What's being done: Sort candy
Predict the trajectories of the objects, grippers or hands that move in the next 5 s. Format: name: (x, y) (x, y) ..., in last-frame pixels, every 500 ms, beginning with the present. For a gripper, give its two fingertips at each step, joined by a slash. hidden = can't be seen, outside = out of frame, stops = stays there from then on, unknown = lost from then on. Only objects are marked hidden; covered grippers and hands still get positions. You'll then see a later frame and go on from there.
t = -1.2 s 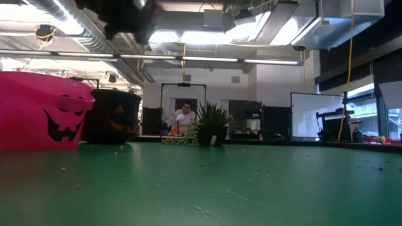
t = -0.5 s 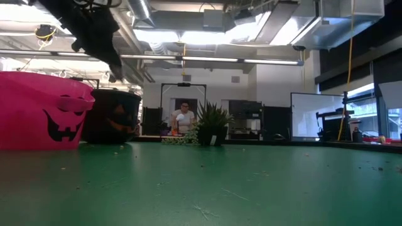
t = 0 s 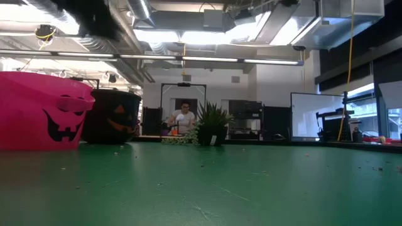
green wrapped candy: hidden hidden hidden hidden (262, 61) (205, 46) (204, 45) (198, 37) (191, 26) (157, 11) (102, 48)
robot's left gripper: (119, 43)/(124, 38) outside outside stops
robot's right gripper: outside/(284, 6) outside outside outside (258, 62)/(258, 63) (214, 53)/(214, 53) (214, 52)/(214, 52) (210, 48)/(210, 48) (203, 38)/(203, 39) (166, 17)/(166, 17) (111, 51)/(111, 51)

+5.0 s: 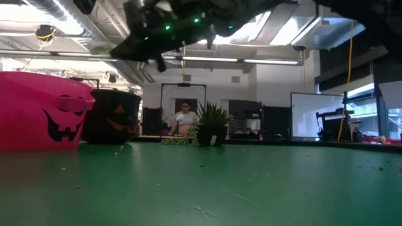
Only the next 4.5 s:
robot's right gripper: (111, 51)/(111, 51) (89, 62)/(89, 62) (82, 56)/(94, 66) (137, 64)/(143, 70) (226, 20)/(226, 24) (300, 27)/(299, 27) (315, 44)/(314, 44) (319, 73)/(318, 73) stops

